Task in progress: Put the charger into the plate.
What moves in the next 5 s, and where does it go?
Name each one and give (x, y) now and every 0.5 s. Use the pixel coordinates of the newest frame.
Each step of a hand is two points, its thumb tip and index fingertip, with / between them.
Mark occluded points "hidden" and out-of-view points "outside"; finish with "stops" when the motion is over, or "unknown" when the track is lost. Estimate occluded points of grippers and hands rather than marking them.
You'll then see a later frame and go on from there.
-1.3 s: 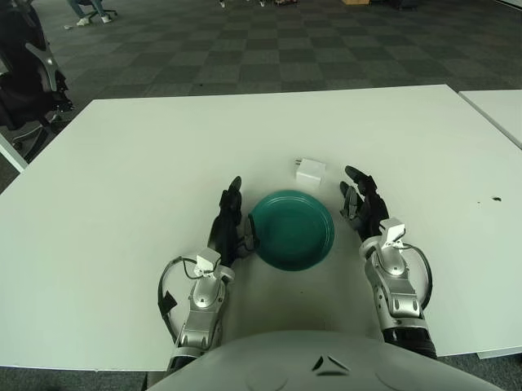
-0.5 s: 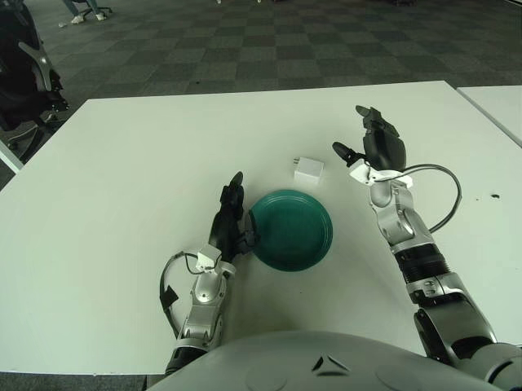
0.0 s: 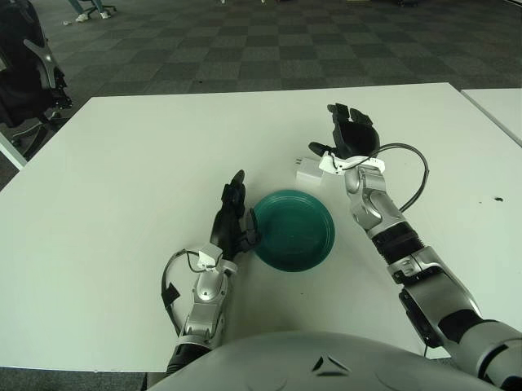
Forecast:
white charger: (310, 171) (310, 171) (310, 171) (310, 171) (310, 171) (311, 170) (313, 169) (315, 168) (327, 164) (338, 151) (330, 143)
right robot hand: (309, 145)/(329, 106) (304, 153)/(321, 115) (299, 161)/(314, 123) (294, 169)/(307, 133) (293, 178)/(306, 146) (295, 179)/(309, 149) (298, 178)/(313, 150) (301, 178)/(316, 150) (313, 175)/(328, 145) (323, 162)/(339, 132) (313, 157)/(329, 124)

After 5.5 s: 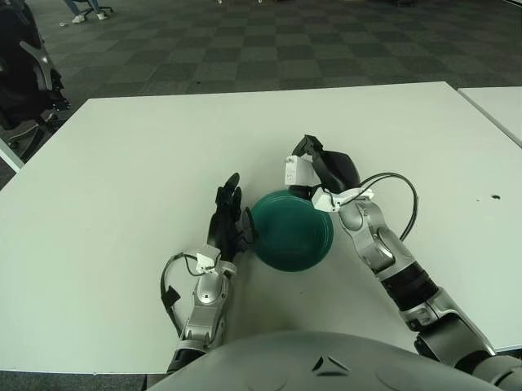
white charger: (300, 171) (293, 200) (292, 211) (291, 221) stops
left robot hand: (247, 207)/(237, 173) (241, 204)/(230, 172) (241, 205)/(230, 173) (242, 205)/(231, 173) (237, 205)/(228, 173) (233, 205)/(226, 174) (233, 206)/(224, 174) (233, 206)/(223, 174) (233, 207)/(222, 174) stops
right robot hand: (289, 189)/(295, 152) (287, 221)/(285, 179) (287, 233)/(281, 190) (287, 242)/(279, 198) (284, 237)/(275, 193) (285, 229)/(275, 185) (298, 214)/(292, 169) (312, 199)/(309, 153) (326, 188)/(325, 143) (344, 193)/(337, 157) (354, 197)/(343, 167)

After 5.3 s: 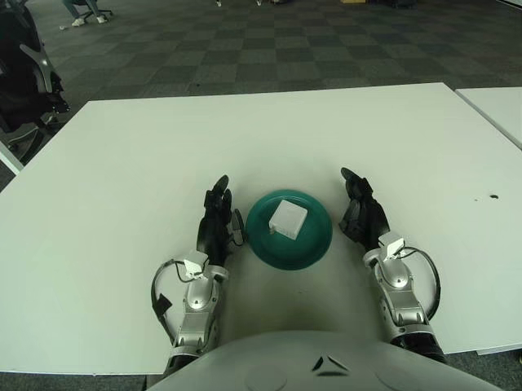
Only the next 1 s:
right robot hand: (353, 200)/(342, 169) (351, 190)/(345, 158) (349, 183)/(351, 154)

